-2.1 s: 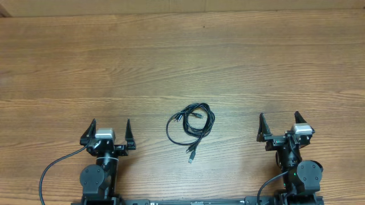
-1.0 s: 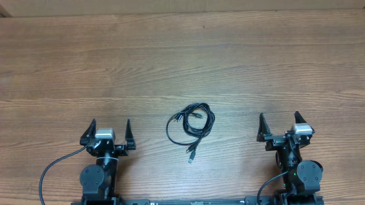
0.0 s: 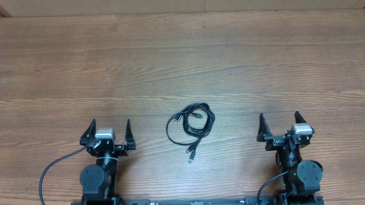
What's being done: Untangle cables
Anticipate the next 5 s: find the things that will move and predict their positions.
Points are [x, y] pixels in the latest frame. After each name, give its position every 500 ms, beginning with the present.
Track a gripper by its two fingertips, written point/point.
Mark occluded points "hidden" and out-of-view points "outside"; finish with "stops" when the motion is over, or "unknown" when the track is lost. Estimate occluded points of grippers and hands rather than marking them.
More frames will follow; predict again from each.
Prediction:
robot's left gripper: [96, 120]/[127, 120] [96, 120]/[127, 120] [96, 120]/[127, 120] [95, 121]/[126, 120] [96, 120]/[127, 120] [96, 119]/[128, 119] [108, 97]/[140, 104] [155, 81]/[177, 104] [181, 76]/[196, 102] [187, 81]/[196, 98] [194, 92]/[200, 108]

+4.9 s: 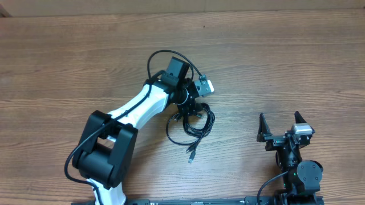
black cable bundle: [194, 124] [191, 120] [197, 106] [192, 121] stops
robot's left gripper: [194, 92]/[200, 108] [194, 100]/[195, 102] [194, 85]/[194, 85] [173, 93]/[190, 98] [173, 91]/[189, 97] [171, 96]/[187, 101] [172, 95]/[187, 101] [174, 96]/[184, 100] [174, 96]/[185, 99] [173, 95]/[186, 100] [156, 89]/[176, 92]
robot's right gripper: [263, 115]/[294, 113] [263, 115]/[294, 113] [263, 115]/[294, 113] [263, 115]/[294, 113] [263, 115]/[294, 113] [263, 115]/[294, 113] [263, 115]/[294, 113] [263, 113]/[278, 116] [259, 115]/[274, 122] [241, 103]/[259, 111] [212, 112]/[231, 115]

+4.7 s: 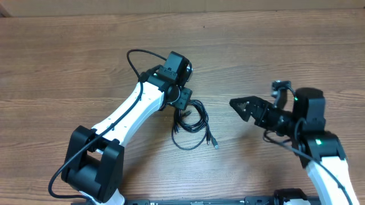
black cable bundle: [192, 121] [192, 121] [192, 121] [193, 121] [191, 120] [189, 127] [190, 133] [190, 133] [190, 133] [194, 128] [201, 121]
robot's left gripper: [170, 94]/[185, 99] [143, 87]/[168, 87] [141, 87]/[167, 87] [142, 87]/[167, 86] [142, 87]/[167, 86] [142, 86]/[168, 86] [155, 86]/[177, 98] [181, 92]/[186, 109] [184, 102]/[187, 114] [185, 111]/[186, 116] [188, 104]/[189, 104]
robot's right gripper: [232, 103]/[248, 109] [201, 121]/[221, 118] [202, 127]/[211, 125] [208, 129]/[208, 129] [197, 118]/[197, 118] [198, 128]/[199, 127] [203, 109]/[223, 108] [221, 91]/[237, 98] [220, 91]/[236, 99] [220, 90]/[236, 97] [222, 91]/[235, 100]

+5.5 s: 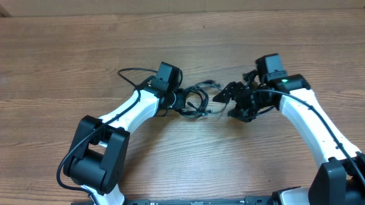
black cable bundle: [198, 101] [197, 96] [203, 87] [197, 92] [189, 100] [187, 102] [188, 106] [188, 110] [188, 115] [189, 114] [190, 112]
robot's left gripper: [179, 99]/[179, 99] [177, 99]/[178, 99] [184, 87]/[184, 87] [173, 90]/[173, 90] [170, 89]/[170, 89] [170, 88]/[170, 89] [170, 91]/[170, 91] [172, 95]/[172, 95] [172, 101]/[172, 101] stops
robot's right gripper: [215, 101]/[228, 113] [209, 101]/[223, 114] [219, 96]/[224, 102] [248, 97]/[250, 100] [227, 96]/[246, 107] [209, 102]/[227, 109] [209, 92]/[229, 96] stops

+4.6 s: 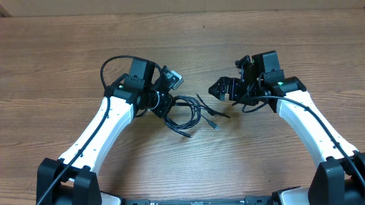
black cable bundle: [189, 113] [190, 112] [188, 110] [184, 111] [180, 112] [179, 110] [184, 100] [189, 92] [193, 89] [197, 83] [197, 80]
robot's left gripper: [172, 101]/[172, 101] [172, 101]/[172, 101] [169, 99]/[169, 99] [165, 99]/[165, 99] [161, 102]/[161, 102] [166, 94]/[167, 94] [168, 85]/[168, 85] [169, 72]/[169, 72] [180, 75]/[180, 75] [194, 70]/[194, 70] [192, 67]/[192, 67]
robot's right gripper: [211, 91]/[232, 95] [211, 91]/[232, 95] [211, 91]/[232, 95] [211, 85]/[232, 89] [188, 118]/[203, 104] [192, 121]/[196, 115] [194, 113]/[195, 112] [182, 97]/[182, 97] [187, 85]/[187, 85] [198, 82]/[198, 82] [192, 70]/[209, 86]

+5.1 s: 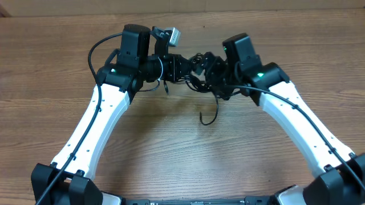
black cable bundle: [197, 80] [177, 83] [176, 86] [176, 89] [176, 92] [178, 90] [179, 88] [187, 76] [194, 70] [198, 75] [200, 81]
robot's left gripper: [192, 66]/[192, 66] [171, 72]/[171, 71] [163, 80]/[163, 80] [159, 80]/[159, 80] [164, 81]/[164, 81] [168, 80]/[168, 80] [172, 80]/[172, 80] [153, 66]/[153, 66] [150, 58]/[150, 57] [159, 51]/[159, 51] [159, 56]/[159, 56]
robot's right gripper: [194, 67]/[212, 85] [219, 63]/[237, 85] [184, 98]/[209, 106] [168, 97]/[194, 90] [163, 98]/[185, 86] [164, 96]/[172, 91] [172, 86]/[172, 86] [207, 72]/[207, 72] [254, 63]/[254, 63] [267, 68]/[276, 74] [267, 64]/[284, 77]

